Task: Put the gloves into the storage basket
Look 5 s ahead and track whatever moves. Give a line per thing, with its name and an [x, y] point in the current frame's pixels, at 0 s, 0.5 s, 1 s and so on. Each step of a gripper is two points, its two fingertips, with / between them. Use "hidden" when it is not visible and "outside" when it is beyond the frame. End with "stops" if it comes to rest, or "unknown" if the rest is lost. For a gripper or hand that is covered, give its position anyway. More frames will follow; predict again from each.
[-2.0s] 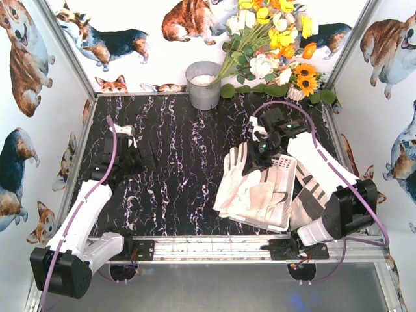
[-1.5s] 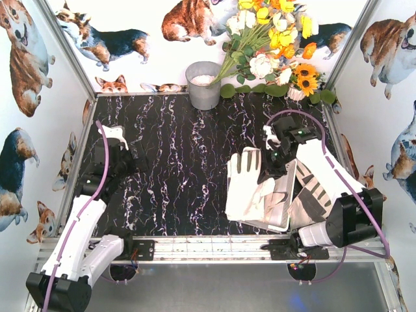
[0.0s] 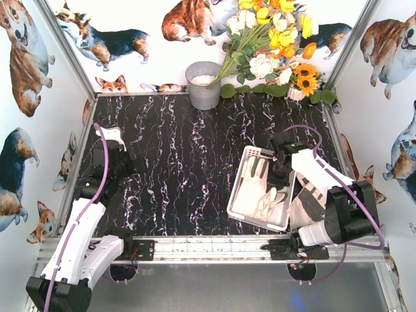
cream work glove with grey band: [316, 186] [316, 186] [316, 186] [316, 186] [316, 186] [316, 186] [316, 185] [315, 178] [309, 151] [279, 133] [245, 138]
left gripper: [144, 173]/[147, 166] [143, 173]/[146, 166] [143, 173]/[146, 166] [143, 173]/[146, 166] [142, 173]/[145, 166] [142, 173]/[145, 166] [142, 173]/[145, 166] [142, 173]/[145, 166] [145, 172]/[149, 165] [170, 168]/[176, 157] [216, 166]/[224, 154]
right gripper: [270, 192]/[266, 190] [278, 183]/[268, 178] [275, 194]/[268, 190] [287, 175]/[278, 169] [305, 166]/[296, 157] [315, 168]/[305, 158] [312, 164]/[304, 156] [310, 155]/[307, 151] [315, 136]/[313, 132] [283, 124]/[281, 120] [248, 128]/[245, 125]

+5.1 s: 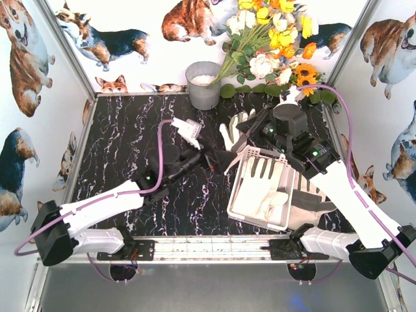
cream work glove with grey band: [237, 139] [232, 146] [219, 156] [219, 167] [218, 171] [222, 167] [225, 168] [225, 169] [219, 171] [200, 184] [193, 193]
left gripper: [228, 165]/[237, 153] [230, 151]/[234, 146] [218, 159]/[219, 157] [217, 165]/[218, 164] [214, 169]/[216, 166] [214, 177]/[220, 170] [213, 183]/[218, 176] [213, 182]/[216, 179] [203, 184]/[205, 182] [182, 190]/[184, 188] [175, 194]/[176, 191]
right gripper: [239, 129]/[236, 126] [235, 131]/[233, 129] [234, 146]/[233, 144] [226, 158]/[225, 156] [220, 165]/[219, 163] [222, 165]/[221, 164] [226, 166]/[224, 164] [225, 167]/[224, 165] [220, 168]/[218, 166] [203, 176]/[201, 174] [199, 182]/[197, 180]

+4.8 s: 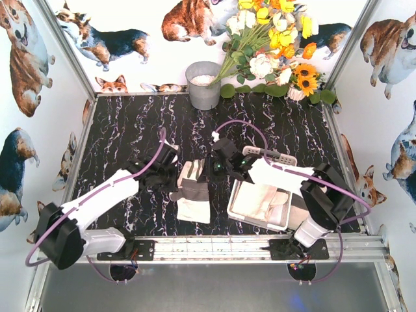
cream work glove with grey band: [193, 192] [194, 194] [188, 193] [183, 191] [181, 190] [181, 190] [181, 189] [177, 187] [164, 180] [161, 177] [156, 175]
cream work glove with grey band: [308, 200] [308, 200] [308, 200] [308, 200] [308, 200] [308, 200] [308, 200] [308, 200] [318, 192] [298, 157] [243, 164]
left gripper: [176, 192]/[177, 190] [173, 197]/[174, 194] [167, 197]/[168, 194] [161, 197]/[162, 194] [159, 197]/[160, 194] [159, 196]/[160, 193] [159, 195]/[160, 193] [155, 192]/[156, 189] [144, 187]/[145, 185] [141, 184]/[143, 181] [138, 178]/[139, 175]
right gripper: [199, 182]/[197, 180] [200, 183]/[198, 181] [206, 175]/[203, 171] [213, 167]/[209, 161] [279, 164]/[272, 155] [318, 182]/[310, 170] [325, 198]/[317, 184] [322, 201]/[317, 192] [331, 189]/[329, 184] [307, 152]/[305, 148] [249, 157]/[247, 153]

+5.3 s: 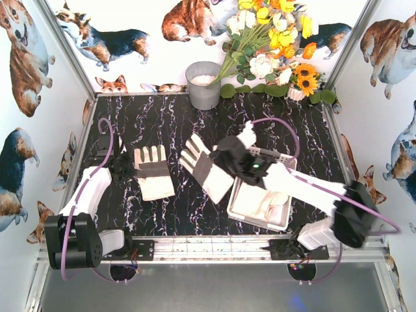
cream work glove with grey band: [153, 173] [153, 173] [152, 172] [151, 172] [152, 172] [161, 170] [168, 170] [171, 171] [174, 168] [178, 163] [186, 167]
cream work glove with grey band: [207, 169] [199, 169] [191, 169] stops
left gripper: [136, 174]/[137, 172] [135, 174]/[137, 171] [135, 174]/[136, 171] [135, 173]/[136, 171] [138, 169]/[140, 167] [148, 164]/[149, 161] [151, 162]/[153, 160] [148, 165]/[155, 156] [143, 170]/[156, 156] [145, 174]/[158, 162] [155, 181]/[168, 172]
right gripper: [211, 160]/[209, 156] [209, 165]/[206, 159] [206, 170]/[202, 162] [199, 181]/[191, 165] [186, 185]/[177, 164] [170, 188]/[161, 166] [162, 189]/[153, 169] [163, 178]/[157, 167] [169, 168]/[167, 163] [178, 165]/[176, 162] [188, 171]/[186, 167]

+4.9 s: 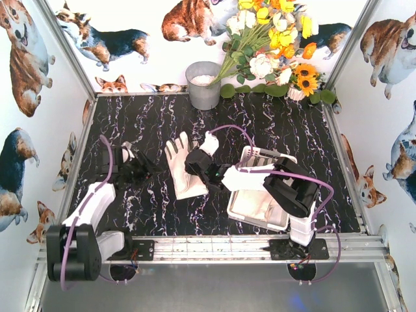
cream work glove with grey band: [185, 166] [188, 169] [192, 173] [195, 176] [198, 178] [197, 176] [193, 176] stops
cream work glove with grey band: [187, 169] [189, 171] [192, 174] [196, 177] [198, 178] [197, 177] [194, 178] stops
left gripper: [150, 180]/[164, 170] [166, 185]/[177, 176] [170, 184]/[178, 176] [173, 183]/[179, 176] [178, 181]/[184, 176] [179, 178]/[184, 174] [177, 178]/[181, 174] [176, 173]/[180, 170] [176, 170]/[179, 167] [175, 169]/[178, 166] [176, 166]/[180, 164]
right gripper: [187, 170]/[185, 166] [190, 174]/[188, 170] [188, 179]/[186, 175] [186, 185]/[183, 181] [188, 185]/[185, 181] [199, 181]/[194, 175] [212, 180]/[202, 176] [210, 183]/[203, 180] [209, 186]/[205, 184] stops

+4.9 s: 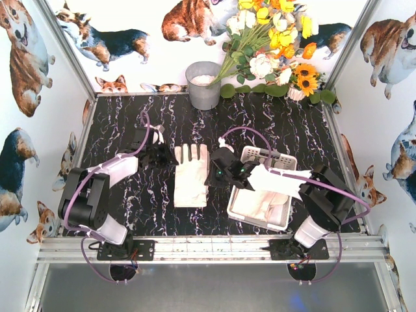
cream work glove with grey band: [191, 175] [192, 177] [192, 178] [192, 178] [192, 178] [192, 178] [192, 178] [191, 180] [193, 182] [198, 183] [199, 184]
cream work glove with grey band: [192, 177] [192, 178] [192, 179] [192, 179] [192, 179] [192, 179] [192, 179] [191, 180] [193, 183] [198, 184] [199, 185]
white storage basket: [262, 189] [262, 189] [264, 189] [269, 189] stops
left gripper: [176, 166]/[179, 163] [176, 169]/[180, 166] [176, 171]/[182, 167] [179, 173]/[186, 169] [180, 178]/[186, 175] [181, 179]/[186, 177] [180, 179]/[185, 177] [179, 181]/[185, 178] [177, 183]/[185, 180] [176, 187]/[186, 181] [181, 183]/[190, 177]
right gripper: [209, 186]/[204, 184] [210, 190]/[205, 188] [213, 187]/[205, 183] [219, 183]/[209, 177] [217, 183]/[207, 177] [211, 182]/[199, 175] [212, 184]/[198, 175] [208, 185]/[198, 179] [205, 187]/[202, 184] [210, 187]/[207, 185] [211, 189]/[209, 187]

